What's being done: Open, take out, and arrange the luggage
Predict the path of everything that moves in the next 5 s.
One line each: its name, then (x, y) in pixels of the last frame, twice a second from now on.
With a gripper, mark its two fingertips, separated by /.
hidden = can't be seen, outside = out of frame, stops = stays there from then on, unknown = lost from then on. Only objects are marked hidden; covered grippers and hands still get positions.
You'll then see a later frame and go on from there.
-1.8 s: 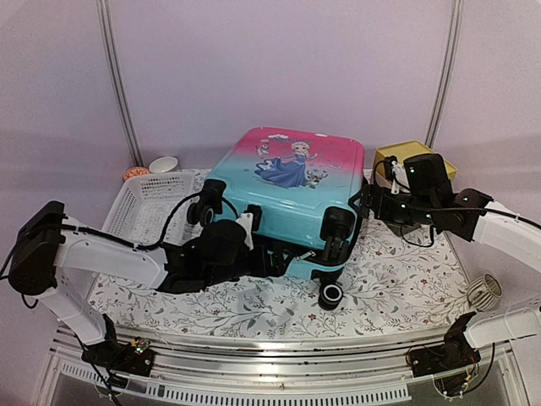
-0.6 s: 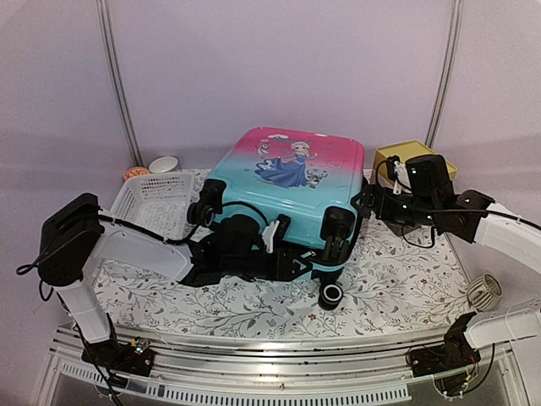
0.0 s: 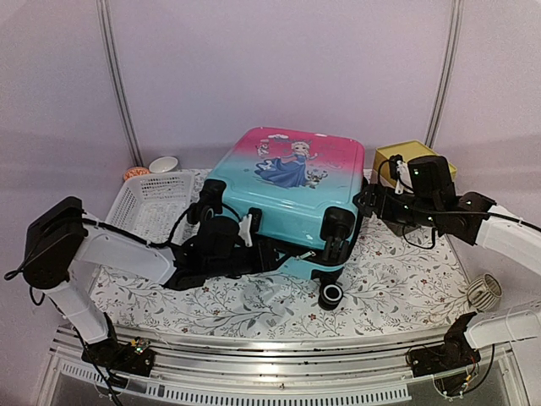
robot's left gripper: (278, 254)/(291, 251) (298, 259)/(302, 258) (290, 260)/(294, 260) (271, 251)/(284, 246) (277, 251)/(288, 241) (289, 255)/(298, 245) (297, 260)/(304, 252) (305, 270)/(312, 264) (301, 267)/(309, 263) (297, 254)/(307, 252) (284, 250)/(299, 246)
robot's right gripper: (354, 200)/(381, 208) (354, 199)/(381, 207) (354, 200)/(382, 208) (360, 197)/(387, 205) (361, 196)/(388, 204) (362, 196)/(389, 205) (362, 196)/(389, 204) (362, 196)/(389, 204) (362, 195)/(389, 204) (363, 194)/(390, 202) (364, 193)/(392, 200)

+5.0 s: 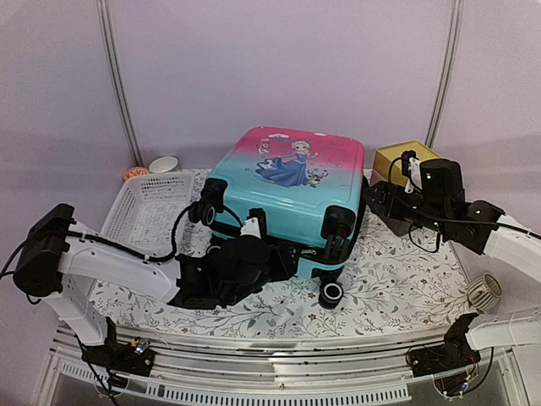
robot's left gripper: (284, 250)/(299, 246) (266, 254)/(296, 246) (251, 250)/(281, 241) (245, 251)/(269, 245) (275, 242)/(294, 240) (288, 235)/(303, 240) (289, 241)/(301, 247) (292, 243)/(301, 249) (298, 249)/(302, 251) (298, 255)/(298, 255) (280, 257)/(280, 257)

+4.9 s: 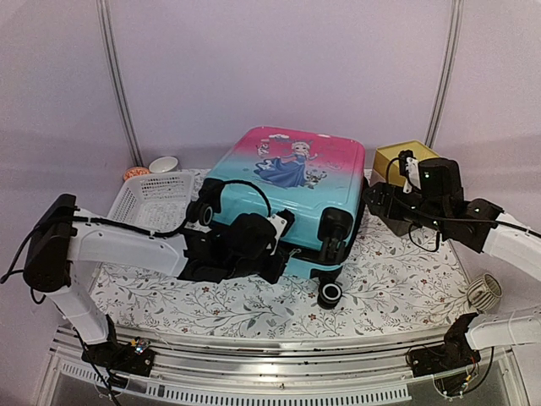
robot's left gripper: (282, 256)/(282, 256) (279, 257)/(279, 257) (279, 258)/(279, 258) (269, 264)/(273, 266) (251, 271)/(266, 278) (268, 267)/(278, 273) (278, 261)/(287, 268) (282, 258)/(292, 265) (285, 259)/(293, 265) (293, 262)/(298, 265) (291, 262)/(293, 263)
robot's right gripper: (363, 194)/(391, 200) (332, 227)/(362, 230) (314, 245)/(343, 250) (314, 245)/(337, 248) (314, 242)/(337, 245) (314, 243)/(336, 246) (314, 243)/(335, 247) (314, 243)/(335, 247) (314, 243)/(335, 247) (314, 244)/(335, 248) (318, 246)/(338, 250)

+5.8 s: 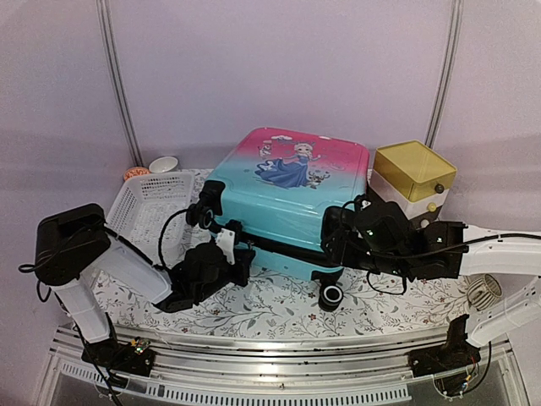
robot's left gripper: (250, 251)/(252, 252) (229, 248)/(231, 249) (218, 250)/(220, 251) (200, 250)/(209, 251) (172, 226)/(199, 227) (169, 210)/(194, 210) (186, 221)/(207, 222) (184, 215)/(205, 217) (184, 214)/(205, 215) (185, 196)/(205, 193) (201, 192)/(217, 188)
robot's right gripper: (323, 245)/(344, 249) (325, 245)/(346, 249) (325, 244)/(346, 249) (332, 233)/(364, 239) (339, 218)/(373, 221) (345, 206)/(374, 213) (335, 210)/(363, 216) (335, 209)/(362, 216) (344, 202)/(371, 210) (346, 193)/(372, 205) (349, 186)/(374, 199)

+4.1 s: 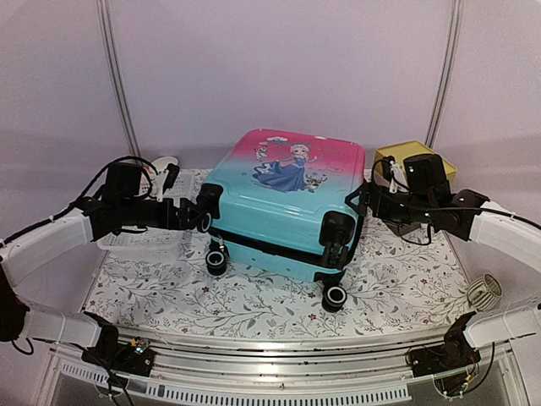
pink and turquoise suitcase: (286, 205) (286, 205) (286, 205) (286, 205) (287, 205) (295, 205) stops
robot's left gripper: (184, 214)/(205, 214) (187, 195)/(206, 192) (203, 192)/(218, 187) (209, 191)/(220, 185) (211, 192)/(223, 187) (224, 212)/(238, 209) (233, 221)/(246, 218) (229, 222)/(245, 222) (211, 226)/(229, 228) (209, 231)/(227, 234) (211, 235)/(228, 237)
robot's right gripper: (346, 200)/(373, 209) (345, 194)/(372, 207) (349, 186)/(373, 200) (342, 183)/(363, 199) (338, 181)/(358, 195) (332, 160)/(356, 172) (337, 148)/(366, 153) (320, 198)/(349, 189) (305, 251)/(327, 236) (308, 249)/(332, 240) (329, 222)/(353, 221)

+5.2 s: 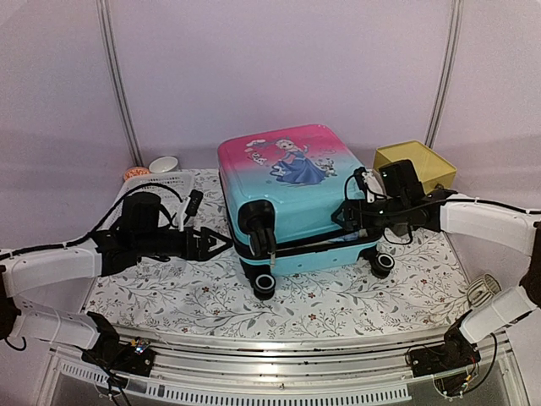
pink and turquoise suitcase: (298, 202) (299, 202) (307, 199) (311, 196) stops
robot's left gripper: (217, 242)/(232, 244) (230, 244)/(243, 247) (253, 248)/(267, 251) (266, 246)/(280, 250) (251, 239)/(265, 244) (253, 245)/(266, 250) (255, 241)/(266, 246) (258, 238)/(268, 242) stops
robot's right gripper: (334, 216)/(359, 216) (313, 238)/(337, 231) (311, 246)/(334, 240) (310, 263)/(326, 258) (303, 259)/(317, 255) (307, 258)/(318, 251) (299, 253)/(309, 247) (299, 256)/(307, 251) (295, 267)/(306, 259) (295, 259)/(304, 253) (297, 255)/(298, 254)

